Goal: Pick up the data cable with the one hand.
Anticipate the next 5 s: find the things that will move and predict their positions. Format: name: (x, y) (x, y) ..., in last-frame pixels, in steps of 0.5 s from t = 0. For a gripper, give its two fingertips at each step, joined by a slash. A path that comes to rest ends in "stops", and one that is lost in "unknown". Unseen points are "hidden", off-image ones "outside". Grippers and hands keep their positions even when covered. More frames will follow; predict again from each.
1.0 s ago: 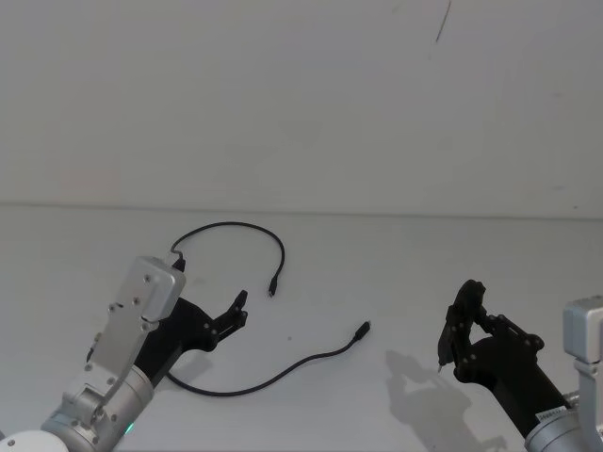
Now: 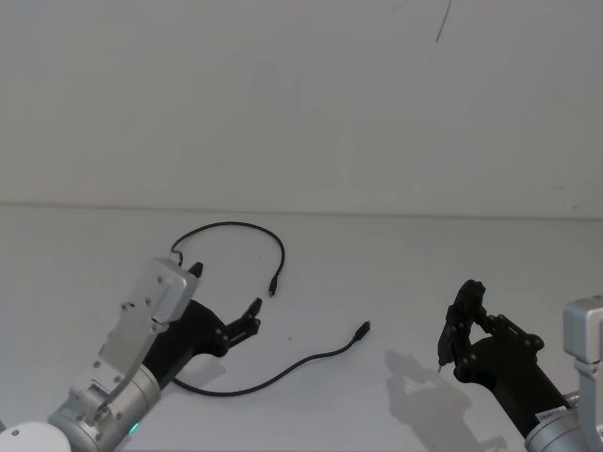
black data cable: (239, 311) (239, 311) (239, 311) (239, 311) (239, 311) (239, 310) (239, 310) (237, 309) (235, 304) (225, 313) (219, 320)
robot's left gripper: (206, 264)/(261, 301) (245, 284)/(292, 329) (277, 319)/(314, 370) (283, 333)/(319, 382) (290, 333)/(325, 380) (301, 334)/(332, 375) (311, 344)/(326, 364) (315, 353)/(318, 356) (310, 338)/(313, 341) (288, 349)/(290, 353) (272, 365)/(274, 370)

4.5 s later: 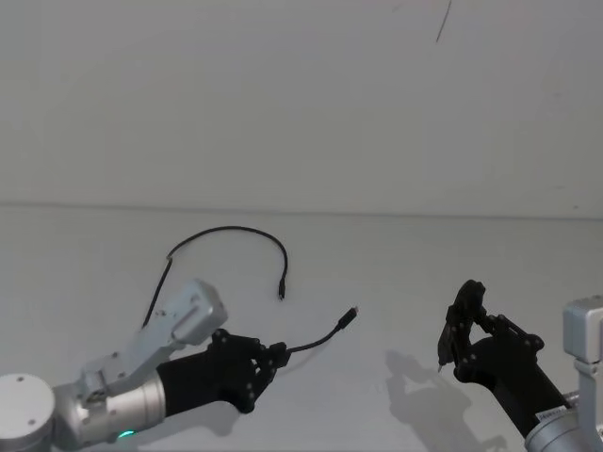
black data cable: (225, 313) (219, 320) (213, 327) stops
black electric screwdriver: (460, 322) (451, 314) (442, 307) (431, 299) (423, 283) (410, 275) (401, 278) (391, 277) (387, 276) (383, 278) (381, 280)
robot's left gripper: (288, 349)/(290, 353) (272, 365)/(274, 370) (268, 371)/(270, 375) stops
robot's right gripper: (454, 313)/(472, 309) (452, 310)/(469, 306) (441, 296)/(458, 293) (426, 290)/(442, 287) (421, 272)/(437, 269) (407, 265)/(423, 262) (398, 268)/(414, 265) (387, 267)/(403, 264) (384, 265)/(399, 262) (379, 267)/(395, 264) (376, 269)/(392, 266)

